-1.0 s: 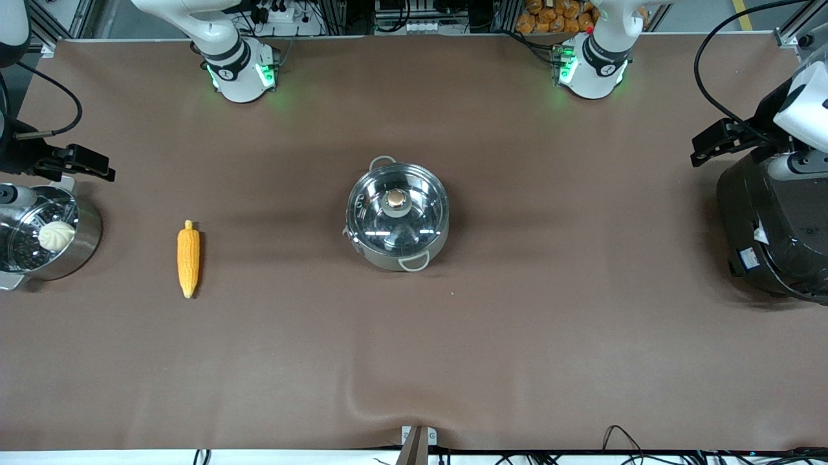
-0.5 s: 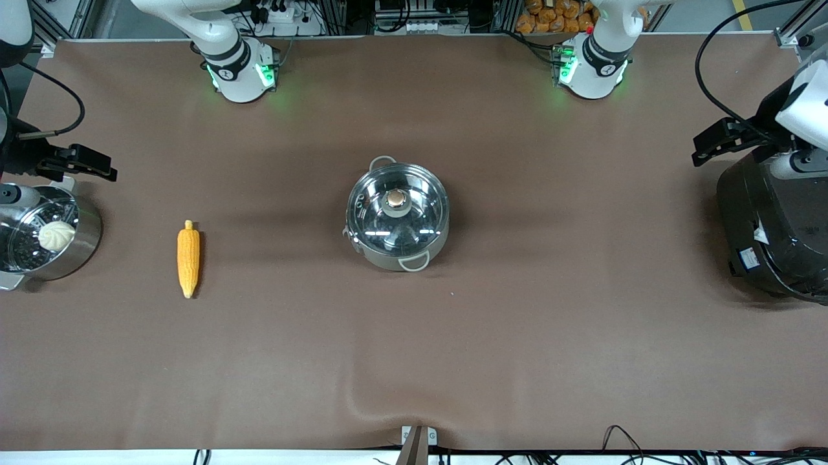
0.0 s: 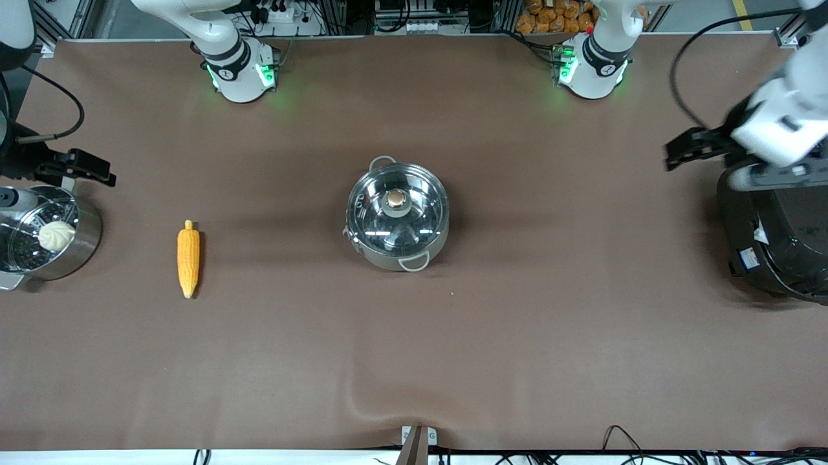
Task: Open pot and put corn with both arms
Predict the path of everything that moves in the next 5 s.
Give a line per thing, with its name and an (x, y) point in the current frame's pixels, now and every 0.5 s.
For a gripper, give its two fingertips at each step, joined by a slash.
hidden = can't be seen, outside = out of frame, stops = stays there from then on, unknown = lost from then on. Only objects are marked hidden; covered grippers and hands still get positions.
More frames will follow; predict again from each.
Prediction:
yellow corn cob: (189, 260) (189, 260) (189, 260) (189, 260) (189, 260) (189, 260) (189, 260) (191, 259) (194, 256) (185, 258) (200, 240)
glass pot lid with knob: (397, 208) (397, 208) (397, 208) (397, 208) (397, 208) (397, 208) (397, 208) (397, 208) (397, 208) (401, 206) (492, 218)
robot's left gripper: (670, 167)/(723, 163) (522, 185)/(569, 172) (421, 193)/(459, 174) (393, 204)/(425, 183) (390, 204)/(421, 183) (386, 207)/(417, 187) (381, 209)/(412, 189) (381, 207)/(408, 190) (385, 206)/(402, 196) (385, 205)/(402, 194) (463, 203)/(481, 189)
robot's right gripper: (64, 183)/(113, 182) (106, 244)/(151, 237) (128, 262)/(169, 252) (151, 276)/(188, 264) (155, 276)/(190, 263) (163, 275)/(196, 262) (170, 269)/(202, 258) (184, 265)/(199, 259) (190, 262)/(201, 258) (180, 265)/(192, 261) (178, 247)/(192, 244)

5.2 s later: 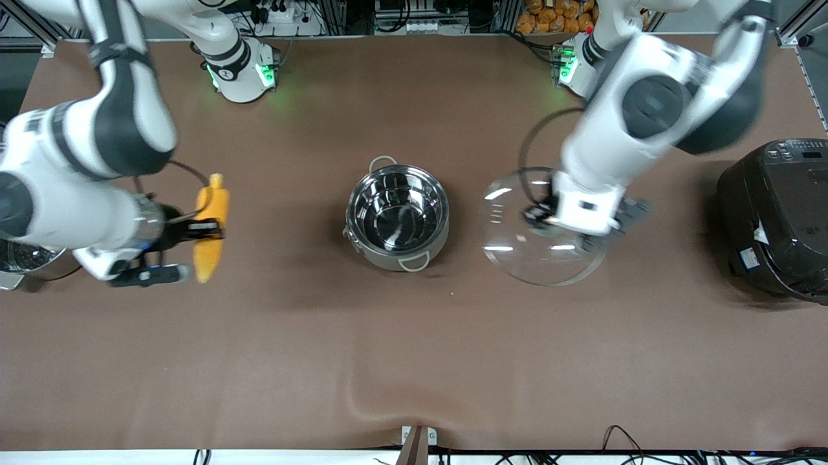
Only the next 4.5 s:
yellow corn cob: (211, 229) (298, 201) (348, 200) (389, 204) (399, 211) stops
glass pot lid with knob: (546, 226) (609, 240) (606, 238) (606, 241) stops
robot's left gripper: (527, 221)/(547, 208) (605, 237)/(623, 229) (601, 232)/(617, 224) (602, 238)/(616, 230) (596, 246)/(618, 234) (636, 253)/(669, 234) (680, 223)/(726, 211) (687, 181)/(739, 175) (681, 174)/(734, 169) (685, 169)/(739, 165)
robot's right gripper: (204, 236)/(219, 234) (291, 208)/(307, 207) (349, 205)/(364, 205) (380, 206)/(394, 207) (388, 207)/(404, 207) (377, 206)/(414, 210) (313, 207)/(354, 217) (147, 181)/(196, 186) (30, 166)/(83, 167) (38, 164)/(90, 165)

